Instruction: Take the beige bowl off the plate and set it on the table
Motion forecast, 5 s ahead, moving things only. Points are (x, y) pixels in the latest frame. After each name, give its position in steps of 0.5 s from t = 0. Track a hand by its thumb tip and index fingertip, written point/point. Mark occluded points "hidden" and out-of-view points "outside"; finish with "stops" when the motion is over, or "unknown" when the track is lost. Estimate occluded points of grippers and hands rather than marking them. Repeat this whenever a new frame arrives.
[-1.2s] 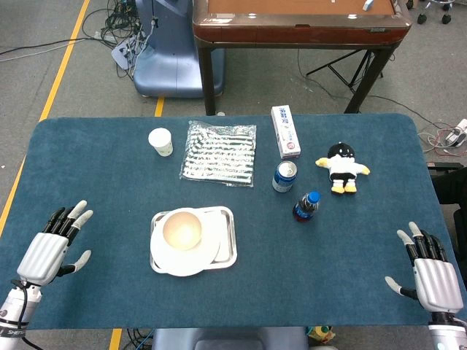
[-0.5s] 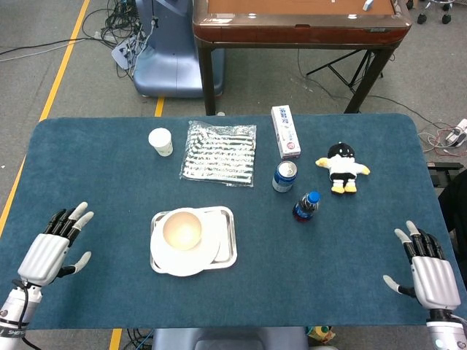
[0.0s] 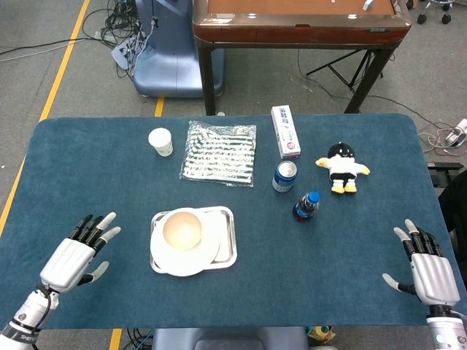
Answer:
left robot hand: (107, 262)/(120, 228) (130, 264)/(146, 235) (159, 265)/(178, 243) (173, 258)/(191, 238) (174, 252)/(191, 233) (174, 252)/(190, 233) (174, 255)/(189, 237) (177, 256)/(186, 241) (179, 256)/(182, 245) (179, 254)/(179, 245) (176, 251)/(176, 242)
right robot hand: (383, 274)/(395, 228) (388, 272)/(400, 226) (392, 269)/(407, 224) (394, 267)/(408, 223) (394, 266)/(408, 223) (393, 268)/(406, 223) (390, 269)/(403, 224) stops

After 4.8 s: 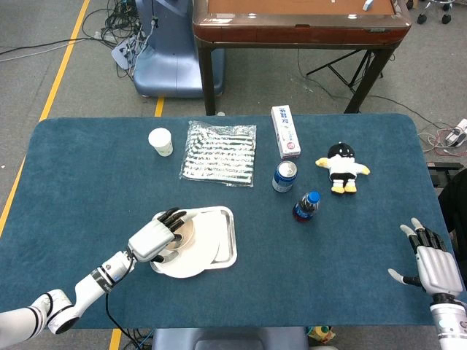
beige bowl: (176, 231) (170, 227) (169, 221) (170, 206) (165, 193) (164, 189) (168, 194) stops
left robot hand: (177, 252)/(177, 243) (173, 250)/(173, 241) (171, 243)/(172, 234) (172, 226)/(172, 217) (167, 212)/(167, 203) (167, 208)/(167, 199) (170, 213)/(171, 202) (170, 216)/(177, 198) (156, 217)/(171, 189) (123, 225)/(138, 189) (79, 234)/(80, 193)
right robot hand: (388, 270)/(401, 226) (388, 270)/(401, 226) (388, 270)/(400, 226) (388, 269)/(402, 225) (387, 269)/(400, 226) (388, 269)/(402, 226) (388, 269)/(402, 227) (388, 269)/(402, 227) (386, 271)/(398, 227) (381, 275)/(392, 230) (378, 279)/(387, 233)

